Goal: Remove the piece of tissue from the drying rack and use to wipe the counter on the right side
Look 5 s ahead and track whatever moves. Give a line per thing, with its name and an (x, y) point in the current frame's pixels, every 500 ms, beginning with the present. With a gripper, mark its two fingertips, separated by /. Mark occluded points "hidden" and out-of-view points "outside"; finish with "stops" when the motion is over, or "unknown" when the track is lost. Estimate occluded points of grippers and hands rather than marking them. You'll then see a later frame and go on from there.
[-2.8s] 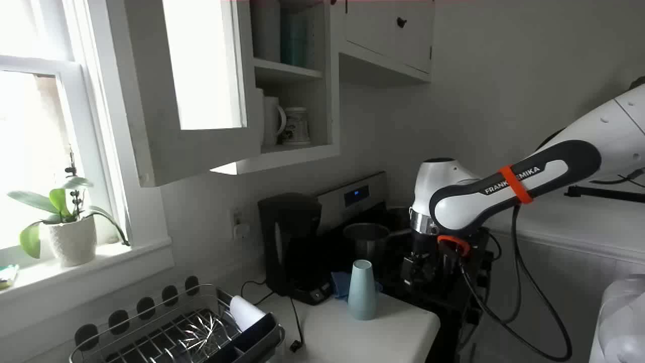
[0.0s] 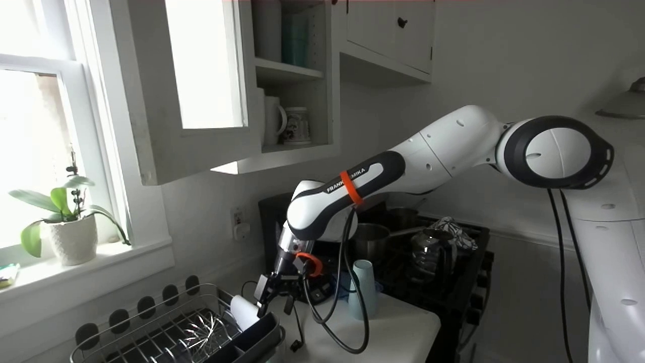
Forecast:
white paper tissue: (249, 316) (249, 316) (249, 315) (250, 314) (255, 306) (275, 303) (299, 296) (317, 300) (335, 305) (339, 314) (338, 338)
gripper: (287, 313)/(262, 318) (272, 312)/(260, 314) (263, 311)/(262, 311) (262, 308)/(262, 308) (267, 296)/(267, 296) (288, 294)/(287, 294) (311, 286)/(310, 286) (330, 286)/(330, 286) (346, 295)/(346, 295) (352, 303)/(352, 304) (350, 313)/(347, 316)

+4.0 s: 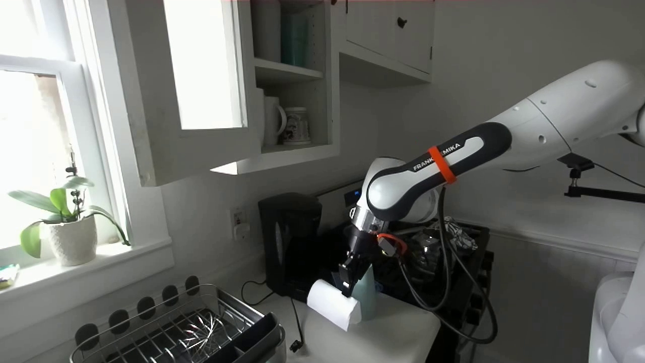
white paper tissue: (335, 305) (339, 314) (338, 338) (337, 345) stops
gripper: (346, 295)/(346, 295) (352, 303)/(352, 304) (350, 313)/(347, 316) (347, 306)/(337, 317) (350, 317)/(336, 329) (336, 320)/(329, 324) (334, 332)/(334, 332) (334, 336)/(334, 336) (336, 328)/(336, 328) (335, 324)/(334, 324) (335, 338)/(335, 338)

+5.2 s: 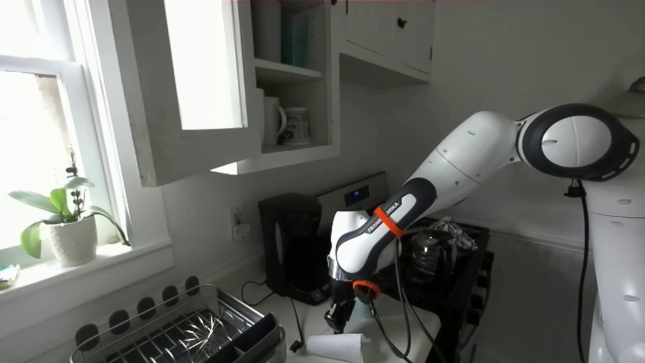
white paper tissue: (337, 347) (342, 340) (347, 333) (347, 333) (347, 333) (347, 333) (347, 333) (346, 334) (346, 338) (345, 342) (339, 348)
gripper: (338, 339)/(338, 339) (343, 331)/(343, 331) (348, 322)/(348, 322) (337, 312)/(335, 315) (341, 291)/(330, 303) (354, 277)/(339, 294) (356, 276)/(342, 292) (354, 297)/(341, 314) (353, 319)/(343, 336) (350, 334)/(346, 341) (340, 352)/(340, 352)

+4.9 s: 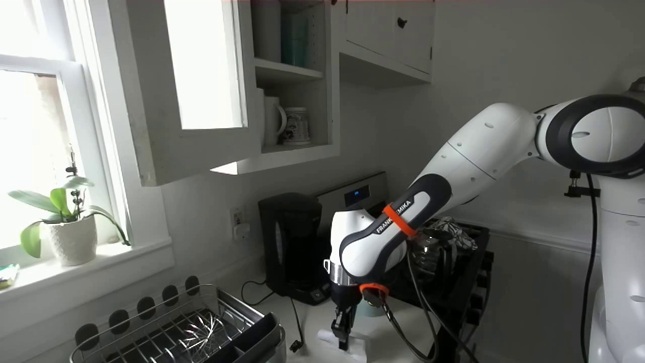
white paper tissue: (344, 347) (328, 352) (321, 353) (333, 355) (336, 349) (343, 337) (353, 329) (367, 332) (372, 339) (366, 352) (345, 352)
gripper: (344, 347)/(344, 348) (330, 356)/(330, 357) (326, 355)/(326, 356) (339, 359)/(339, 360) (342, 347)/(342, 347) (348, 333)/(348, 333) (356, 325)/(356, 325) (373, 330)/(373, 330) (378, 337)/(378, 338) (370, 352)/(370, 352) (342, 353)/(341, 353)

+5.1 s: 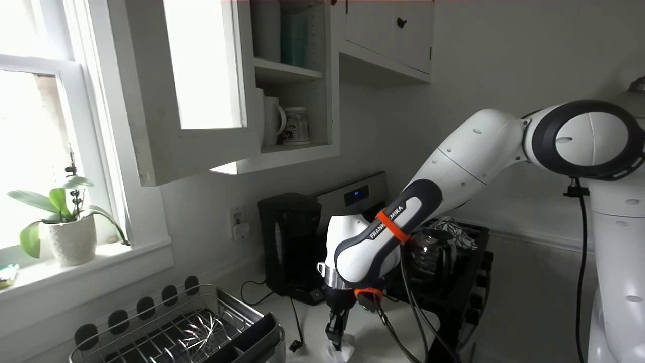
white paper tissue: (339, 351) (326, 343) (329, 337) (340, 340) (352, 351) (347, 360) (324, 359) (302, 354) (296, 344) (308, 337) (330, 342)
black power cord with plug: (298, 327) (298, 327) (298, 327) (298, 327) (298, 327) (298, 327) (298, 327) (297, 325) (301, 319) (306, 313) (309, 318)
gripper: (337, 350)/(337, 351) (320, 342)/(320, 343) (327, 328)/(327, 328) (342, 338)/(342, 338) (360, 354)/(360, 355) outside outside (296, 355)/(296, 355) (292, 341)/(292, 342) (305, 330)/(305, 331) (328, 339)/(328, 340)

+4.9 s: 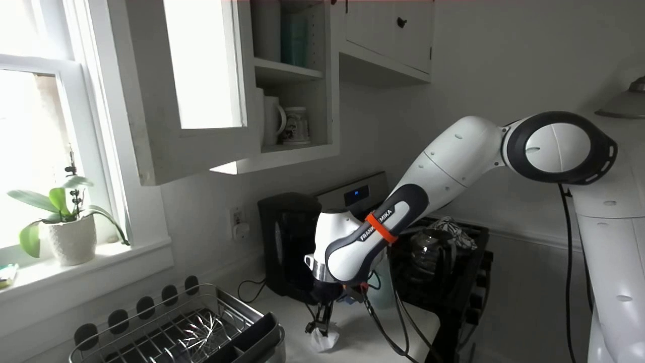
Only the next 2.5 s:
white paper tissue: (324, 340) (346, 348) (373, 340) (368, 335) (363, 329) (360, 326)
gripper: (323, 335)/(323, 336) (346, 346)/(346, 346) (376, 333)/(376, 333) (373, 327)/(373, 328) (359, 310)/(359, 312) (357, 294)/(355, 306)

